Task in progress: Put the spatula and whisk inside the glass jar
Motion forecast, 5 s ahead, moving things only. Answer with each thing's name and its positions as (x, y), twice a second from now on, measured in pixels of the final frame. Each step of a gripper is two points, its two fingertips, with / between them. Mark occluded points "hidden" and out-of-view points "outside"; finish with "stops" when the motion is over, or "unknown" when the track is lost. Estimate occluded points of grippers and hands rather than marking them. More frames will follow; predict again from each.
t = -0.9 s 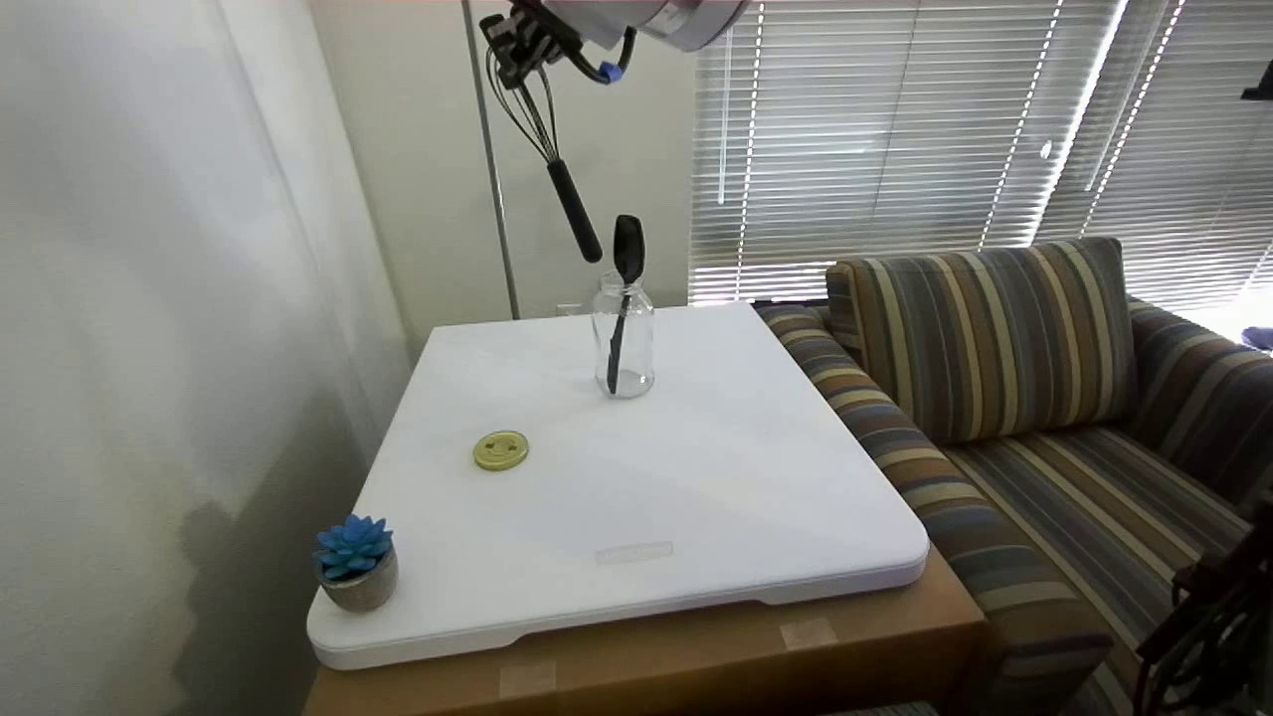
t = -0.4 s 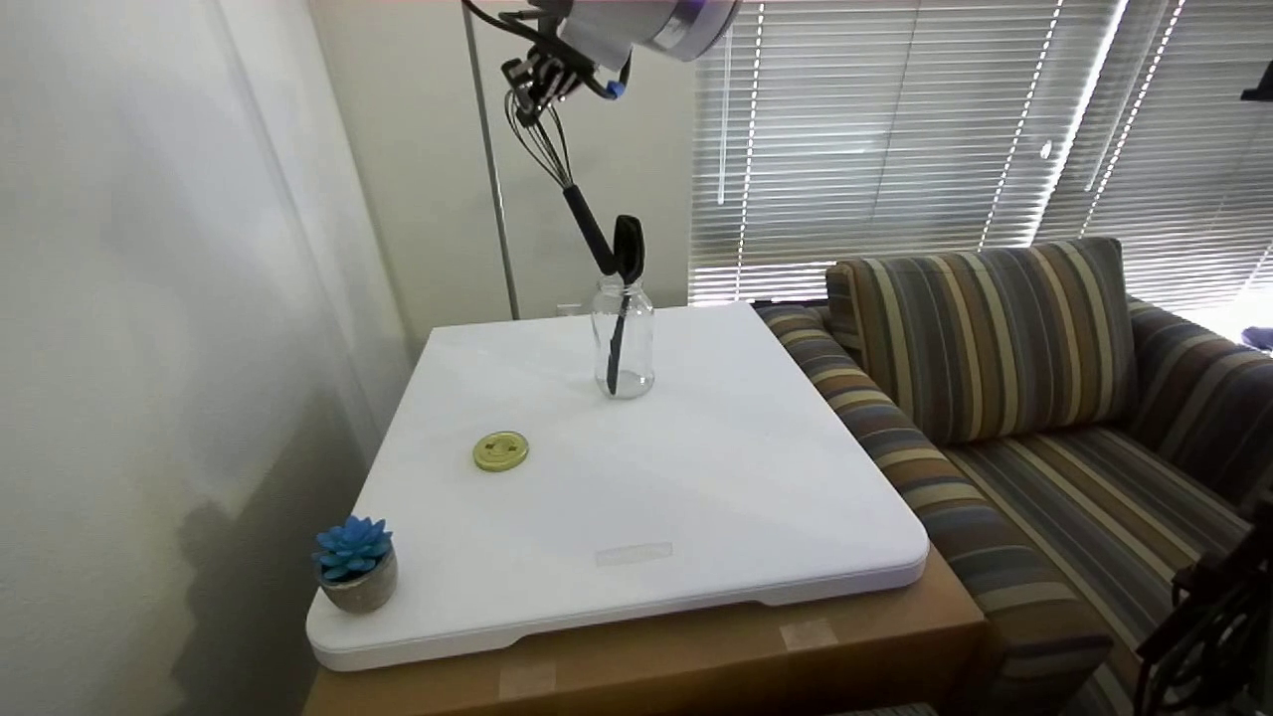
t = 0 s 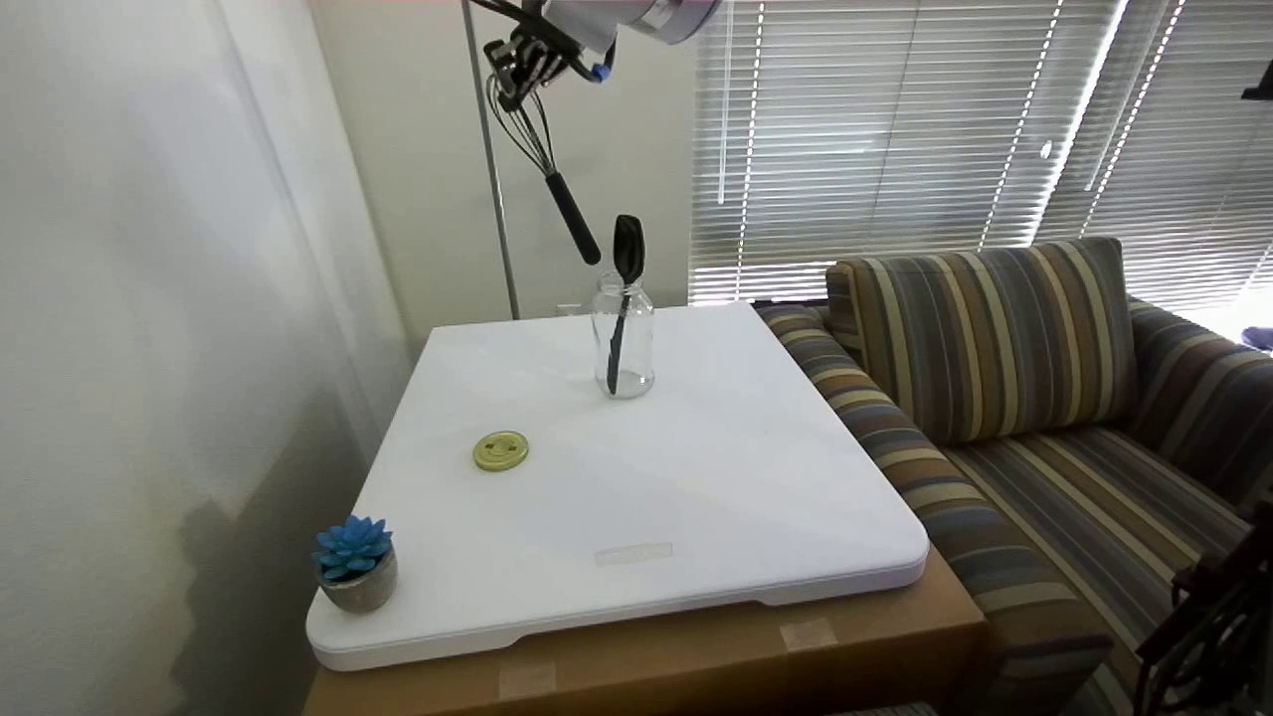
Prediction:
black wire whisk: (545, 167) (554, 156) (577, 173) (553, 164) (550, 159) (549, 155) (571, 163) (569, 163) (573, 171) (578, 175) (588, 212)
gripper: (507, 105)/(509, 104) (518, 93)/(520, 93) (537, 107)/(539, 107) (514, 82)/(517, 82) (526, 77)/(528, 77) (513, 78)/(515, 77) (536, 96)/(538, 96) (536, 101)/(538, 100) (541, 110)/(543, 109) (550, 112)/(553, 111) (558, 142)/(560, 142)

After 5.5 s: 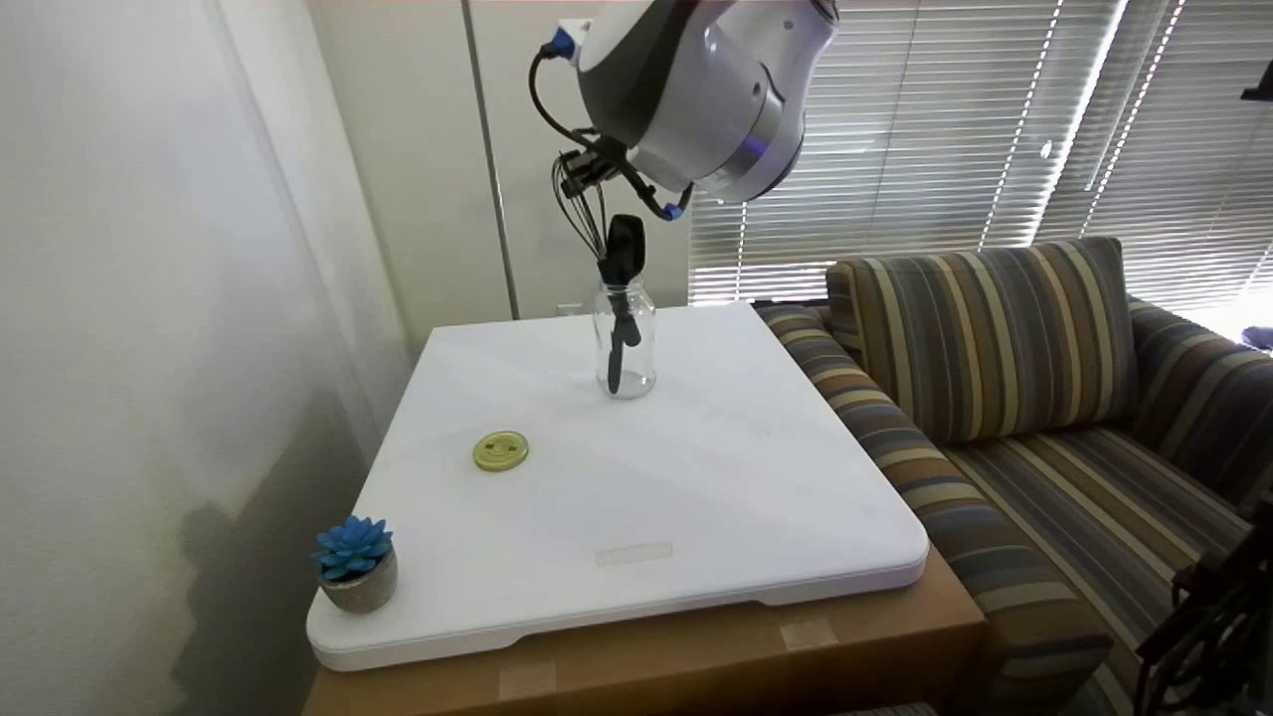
black wire whisk: (597, 249) (604, 267) (601, 272) (602, 271) (609, 283) stops
gripper: (569, 191)/(571, 190) (570, 215)/(572, 214) (554, 251)/(566, 246) (543, 259)/(582, 242) (537, 248)/(587, 228) (531, 207)/(582, 188) (529, 182)/(582, 163) (570, 250)/(622, 229) (604, 277)/(656, 256) (595, 243)/(649, 222) (589, 177)/(645, 159)

